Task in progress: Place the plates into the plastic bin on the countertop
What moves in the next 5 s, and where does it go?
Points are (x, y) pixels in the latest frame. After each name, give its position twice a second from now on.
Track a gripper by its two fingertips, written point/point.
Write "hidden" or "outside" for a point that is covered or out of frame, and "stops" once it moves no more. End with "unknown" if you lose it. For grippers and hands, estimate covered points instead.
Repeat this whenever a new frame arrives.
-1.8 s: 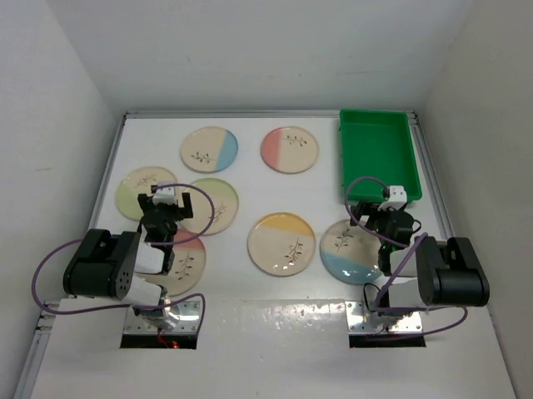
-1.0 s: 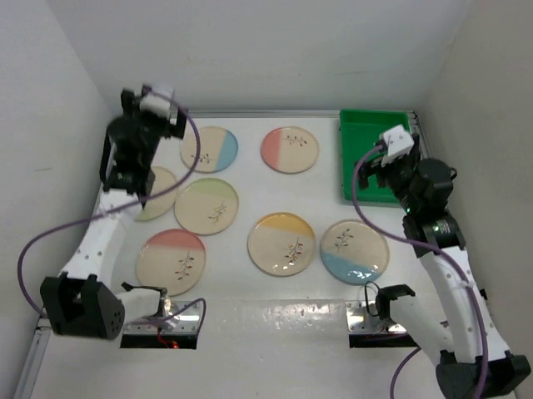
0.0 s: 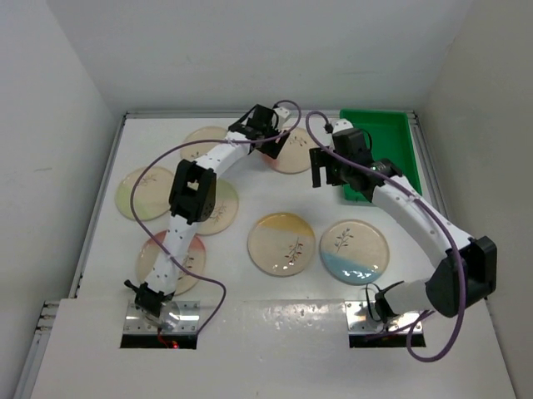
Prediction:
pink and cream plate: (290, 150) (289, 153) (268, 179) (266, 179) (266, 179) (272, 181) (278, 183) (274, 176) (340, 158) (379, 155) (380, 159)
robot's left gripper: (260, 142)/(277, 153) (263, 158)/(269, 165) (246, 177)/(251, 192) (233, 156)/(240, 160) (238, 176)/(242, 177) (251, 167)/(251, 167) (263, 157)/(263, 157) (256, 150)/(257, 151) (221, 117)/(230, 124) (210, 127)/(227, 138) (176, 140)/(198, 145)
robot's right gripper: (315, 177)/(343, 171) (308, 180)/(337, 171) (306, 180)/(335, 170) (303, 183)/(331, 171) (299, 185)/(327, 173) (296, 168)/(318, 164) (290, 175)/(302, 174) (296, 175)/(297, 175) (371, 147)/(372, 148) (394, 178)/(394, 180) (388, 156)/(401, 174)

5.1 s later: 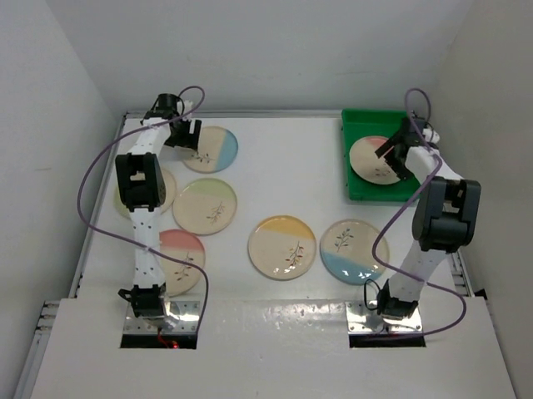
blue and cream plate: (209, 150) (216, 151) (257, 171) (259, 168) (260, 164) (302, 150) (382, 134) (380, 150) (380, 159) stops
green and cream plate: (205, 206) (205, 206) (205, 206) (205, 206) (205, 206) (205, 206) (205, 206) (205, 206) (205, 206) (205, 206) (215, 204)
robot's left gripper: (176, 146)/(197, 149) (194, 148)/(194, 148) (239, 150)/(239, 150) (245, 140)/(245, 140) (244, 140)/(244, 140) (219, 114)/(233, 123) (204, 132)/(218, 141) (202, 143)/(217, 153) (190, 169)/(206, 180) (189, 186)/(198, 191) (202, 184)/(202, 184)
robot's right gripper: (382, 159)/(398, 175) (344, 149)/(371, 157) (274, 155)/(292, 158) (283, 160)/(295, 165) (282, 170)/(282, 170) (319, 146)/(320, 147) (391, 169)/(392, 171) (390, 169)/(392, 175) (387, 174)/(394, 183) (362, 155)/(377, 161) (276, 171)/(294, 170)

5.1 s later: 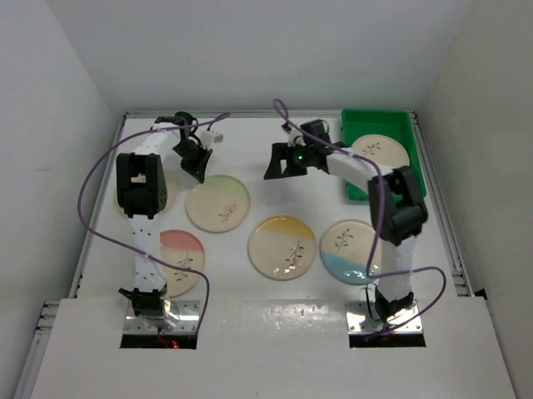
green and cream plate: (217, 204) (225, 192) (238, 167) (358, 125) (387, 161) (381, 156) stops
green and cream plate: (145, 193) (145, 193) (145, 193) (145, 193) (145, 193) (145, 193) (146, 193) (155, 192) (219, 185) (223, 182) (236, 172)
robot's left gripper: (204, 181)/(204, 181) (216, 160)/(216, 160) (212, 148)/(212, 148) (190, 136)/(195, 139) (189, 137)/(195, 140) (161, 142)/(182, 149) (115, 183)/(134, 182) (131, 185)/(131, 185) (197, 166)/(197, 166) (204, 158)/(204, 158) (203, 152)/(203, 152)
robot's right gripper: (267, 177)/(284, 175) (247, 186)/(253, 187) (257, 184)/(257, 184) (367, 140)/(368, 141) (392, 177)/(393, 178) (386, 173)/(389, 181) (368, 165)/(378, 174) (307, 146)/(324, 148) (249, 178)/(263, 179) (243, 171)/(253, 175) (246, 182)/(247, 183)

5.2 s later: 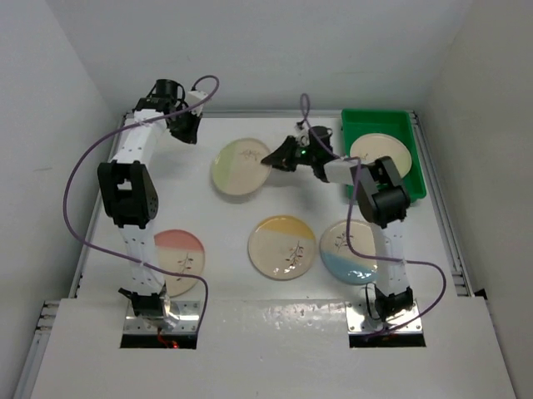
green and cream plate: (242, 167) (337, 149) (384, 153) stops
pink and cream plate: (171, 263) (171, 263) (171, 263) (171, 263) (172, 263) (176, 251) (192, 223) (204, 204) (263, 160) (379, 148) (383, 154)
robot's left gripper: (195, 142)/(196, 142) (181, 185)/(188, 193) (173, 203)/(182, 215) (163, 210)/(173, 223) (153, 230)/(163, 241) (161, 234)/(161, 234) (185, 183)/(185, 183) (188, 178)/(188, 178) (167, 131)/(190, 143) (171, 130)/(194, 143) (196, 153)/(215, 169)
robot's right gripper: (264, 161)/(265, 162) (403, 151)/(403, 154) (391, 167)/(391, 170) (381, 170)/(388, 184) (369, 164)/(384, 175) (306, 169)/(326, 171) (228, 192)/(241, 191) (225, 202)/(225, 202) (281, 152)/(281, 152) (391, 169)/(391, 171) (391, 173)/(393, 178)

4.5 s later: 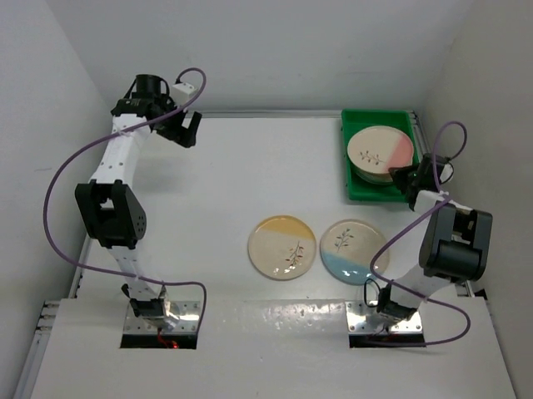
yellow and cream plate: (282, 247) (282, 247) (282, 247) (282, 247) (278, 240) (271, 236) (310, 194) (368, 149) (385, 152) stops
robot's left gripper: (171, 130)/(194, 143) (196, 153)/(215, 169) (252, 186)/(262, 201) (265, 216)/(270, 222) (264, 218)/(264, 218) (262, 200)/(262, 200) (239, 156)/(246, 163) (224, 157)/(232, 164) (225, 160)/(233, 168) (264, 174)/(273, 188) (322, 224)/(329, 240)
robot's right gripper: (391, 169)/(392, 171) (391, 173)/(393, 178) (379, 170)/(392, 183) (363, 183)/(382, 194) (308, 212)/(327, 212) (288, 217)/(291, 217) (305, 195)/(306, 196) (390, 161)/(390, 164) (395, 167)/(400, 180) (392, 172)/(409, 184) (385, 190)/(400, 200)

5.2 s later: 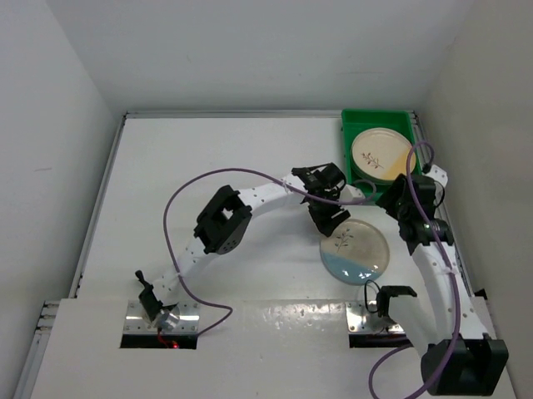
blue and cream plate: (355, 252) (335, 253) (274, 227) (269, 222) (263, 216) (269, 194) (374, 137) (386, 150) stops
robot's left gripper: (324, 223)/(330, 236) (312, 226)/(313, 227) (257, 200)/(259, 203) (253, 197)/(253, 197) (252, 185)/(252, 185) (241, 164)/(245, 170) (219, 154)/(227, 161) (218, 156)/(227, 163) (219, 157)/(228, 164) stops
robot's right gripper: (384, 196)/(399, 207) (385, 199)/(402, 210) (364, 197)/(381, 205) (303, 210)/(320, 210) (286, 212)/(289, 213) (295, 199)/(296, 199) (388, 158)/(388, 159) (394, 170)/(396, 176) (391, 181)/(396, 187) (391, 187)/(391, 187) (390, 184)/(390, 185)

